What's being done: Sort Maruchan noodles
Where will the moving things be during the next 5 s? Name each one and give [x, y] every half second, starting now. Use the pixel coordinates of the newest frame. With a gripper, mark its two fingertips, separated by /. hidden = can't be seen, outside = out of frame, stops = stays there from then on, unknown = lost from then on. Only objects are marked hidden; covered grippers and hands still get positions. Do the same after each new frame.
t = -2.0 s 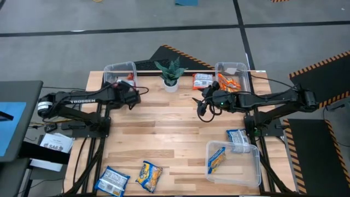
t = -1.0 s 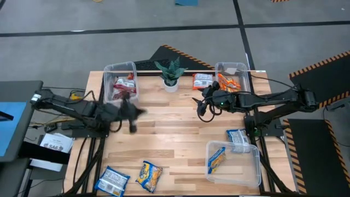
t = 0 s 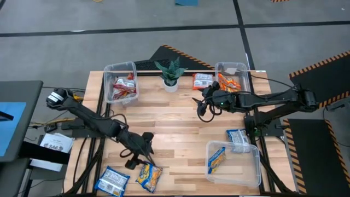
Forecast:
blue noodle packet with yellow picture: [149, 176] [150, 177] [151, 173] [152, 170] [153, 166] [157, 155] [161, 147] [160, 147] [161, 147] [160, 147] [158, 148]
robot's left gripper: [154, 154]/[148, 164] [155, 164]/[151, 174] [149, 166]/[144, 176] [150, 158]/[146, 168] [150, 157]/[150, 157] [157, 155]/[157, 155] [159, 148]/[159, 148] [159, 139]/[159, 139] [152, 130]/[152, 130] [152, 126]/[152, 126] [153, 121]/[153, 121]
robot's right gripper: [192, 98]/[198, 89] [191, 107]/[196, 97] [192, 106]/[196, 97] [192, 107]/[196, 97] [192, 107]/[196, 97] [192, 107]/[196, 97] [189, 116]/[192, 106] [177, 142]/[175, 132] [170, 146]/[167, 136] [171, 149]/[168, 139] [168, 148]/[166, 140]

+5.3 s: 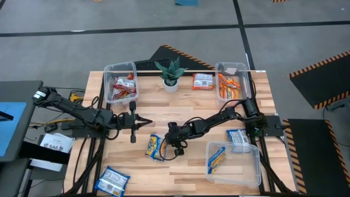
blue noodle packet with yellow picture: [156, 148] [164, 138] [181, 140] [201, 145] [221, 150] [221, 150] [230, 156] [240, 162] [244, 165] stops
robot's left gripper: [153, 121]/[153, 121] [151, 120]/[151, 120] [151, 120]/[151, 120] [151, 122]/[151, 122] [146, 125]/[146, 125] [140, 125]/[140, 125] stops
robot's right gripper: [166, 145]/[166, 142] [173, 136]/[173, 136] [201, 144]/[201, 143] [230, 155]/[230, 154] [236, 148]/[236, 148] [235, 147]/[235, 147] [246, 160]/[246, 159] [250, 157]/[251, 155] [242, 151]/[242, 149] [221, 128]/[222, 125] [213, 125]/[214, 123]

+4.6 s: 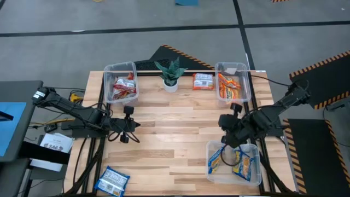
blue noodle packet with white label: [113, 181] [113, 181] [113, 181] [113, 181] [113, 181] [113, 181] [113, 181] [112, 182] [111, 183] [111, 182] [134, 163]
robot's left gripper: [141, 125]/[141, 125] [141, 124]/[141, 124] [141, 123]/[141, 123] [143, 126]/[143, 126] [146, 126]/[146, 126] [155, 155]/[155, 155] [147, 164]/[147, 164] [121, 187]/[121, 187] [112, 183]/[112, 183] [112, 176]/[112, 176] [133, 160]/[133, 160]
robot's right gripper: [220, 123]/[220, 121] [212, 130]/[212, 128] [194, 133]/[194, 133] [190, 118]/[190, 117] stops

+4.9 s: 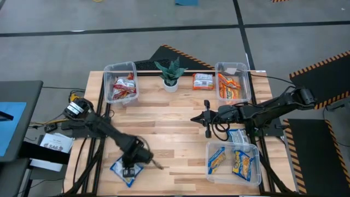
blue noodle packet with white label: [127, 170] [161, 137] [161, 131] [161, 126] [161, 127] [162, 126] [167, 122] [173, 121] [175, 124] [175, 127] [174, 127]
robot's left gripper: [129, 163]/[129, 163] [161, 133]/[161, 133] [165, 120]/[165, 120] [158, 131]/[158, 131] [161, 132]/[160, 138] [163, 123]/[159, 133] [162, 123]/[162, 125] [167, 119]/[167, 119] [174, 115]/[174, 115] [175, 111]/[175, 111] [165, 121]/[165, 121]
robot's right gripper: [191, 120]/[191, 119] [191, 120]/[191, 119] [191, 121]/[191, 120] [191, 121]/[191, 120] [191, 121]/[191, 120] [192, 122]/[192, 121] [192, 122]/[192, 121] [192, 122]/[192, 121] [192, 122]/[192, 121] [190, 120]/[191, 115] [181, 132]/[182, 123]

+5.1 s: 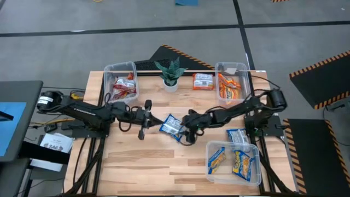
blue noodle packet with white label: [173, 127] [168, 126] [177, 116] [205, 92] [226, 78] [228, 85] [227, 90] stops
orange noodle packet: [203, 82] [203, 82] [203, 82] [203, 82] [203, 82] [203, 82] [203, 82] [203, 82] [203, 83] [203, 85] [200, 94]
green plant in white pot: [171, 76] [171, 76] [171, 76] [171, 76] [171, 76] [171, 76] [171, 76] [171, 76] [171, 76] [170, 78] [165, 90]
robot's left gripper: [164, 123]/[164, 123] [163, 122]/[163, 122] [155, 121]/[155, 121] [155, 119]/[155, 119] stops
robot's right gripper: [179, 133]/[180, 125] [178, 132]/[179, 126] [184, 123]/[184, 123] [207, 93]/[207, 93] [232, 81]/[233, 81] [229, 83]/[235, 81] [204, 79]/[211, 75] [201, 80]/[201, 80] [203, 79]/[203, 79] [200, 85]/[200, 85] [197, 99]/[197, 99]

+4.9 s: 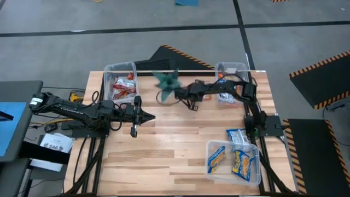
orange noodle packet: [201, 92] [195, 102] [201, 114] [200, 121] [200, 128] [200, 127] [204, 124] [211, 120] [218, 116] [219, 115] [215, 114]
green plant in white pot: [167, 85] [156, 109] [150, 111] stops
robot's right gripper: [198, 96]/[198, 96] [195, 109]/[195, 109] [197, 120]/[197, 119] [191, 133]/[191, 131] [188, 136]/[187, 127] [189, 133]/[189, 124] [194, 122]/[194, 122] [214, 132]/[214, 131] [220, 108]/[220, 108] [216, 113]/[216, 112] [211, 113]/[211, 112]

